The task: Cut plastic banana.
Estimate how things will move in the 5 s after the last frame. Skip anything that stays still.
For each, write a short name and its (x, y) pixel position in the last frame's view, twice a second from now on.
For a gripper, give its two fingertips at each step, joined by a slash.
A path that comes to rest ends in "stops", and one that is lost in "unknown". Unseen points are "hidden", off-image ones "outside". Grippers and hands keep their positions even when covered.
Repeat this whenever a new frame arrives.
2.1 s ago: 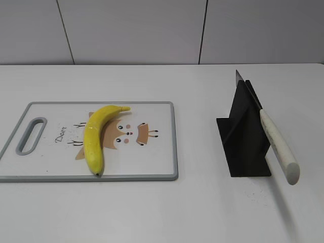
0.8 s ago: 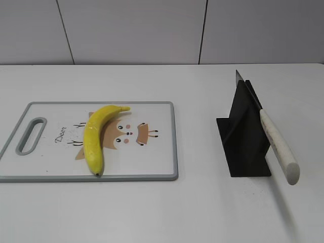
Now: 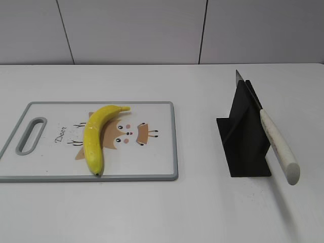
white-handled knife: (265, 124) (265, 124) (265, 124) (265, 124) (267, 124) (273, 115) (266, 88) (248, 56) (187, 58) (143, 66) (116, 71)
robot's left gripper: outside outside outside outside outside outside outside outside outside (2, 21)/(10, 50) (45, 54)/(45, 79)
robot's right gripper: outside outside (312, 123)/outside (263, 140)/(293, 134) (262, 162)/(285, 156) (268, 158)/(280, 156) (273, 108)/(285, 106) (257, 65)/(265, 61) (210, 71)/(213, 64) (168, 64)/(169, 58) (135, 74)/(135, 68)

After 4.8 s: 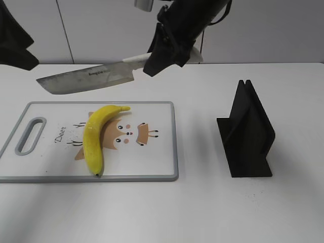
white-handled knife: (119, 71) (112, 71) (104, 71) (106, 91) (114, 104) (120, 116) (123, 120) (124, 120) (124, 121) (124, 121) (124, 117)
robot's left gripper: (32, 40)/(34, 66) (52, 62)/(53, 85) (53, 79)/(53, 81) (59, 94)/(59, 95) (67, 107)/(67, 108) (76, 120)/(76, 121) (80, 126)/(80, 127) (81, 127)/(81, 128) (81, 127)/(81, 128) (83, 128)/(83, 129) (80, 124)/(80, 125)
robot's right gripper: (148, 73)/(149, 67) (132, 76)/(132, 69) (129, 74)/(130, 68) (142, 97)/(142, 91) (151, 111)/(151, 105) (155, 124)/(155, 118) (158, 132)/(158, 127) (158, 132)/(158, 126) (157, 133)/(158, 127) (157, 135)/(158, 129) (156, 128)/(157, 122)

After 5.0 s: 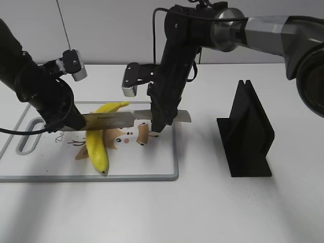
white-handled knife: (124, 119) (119, 95) (139, 85) (163, 39) (202, 48) (244, 73) (287, 99) (274, 109) (268, 113) (264, 119) (264, 119)
robot's left gripper: (81, 125)/(81, 126) (73, 100)/(73, 101) (57, 50)/(65, 78) (10, 4)/(33, 29) outside outside outside outside stops
robot's right gripper: (157, 129)/(157, 123) (153, 105)/(154, 98) (163, 90)/(163, 83) (176, 43)/(180, 37) (243, 40)/(253, 36) (295, 97)/(307, 96) (285, 110)/(296, 110) (270, 121)/(281, 121) (263, 127)/(273, 127) (253, 126)/(288, 126) outside

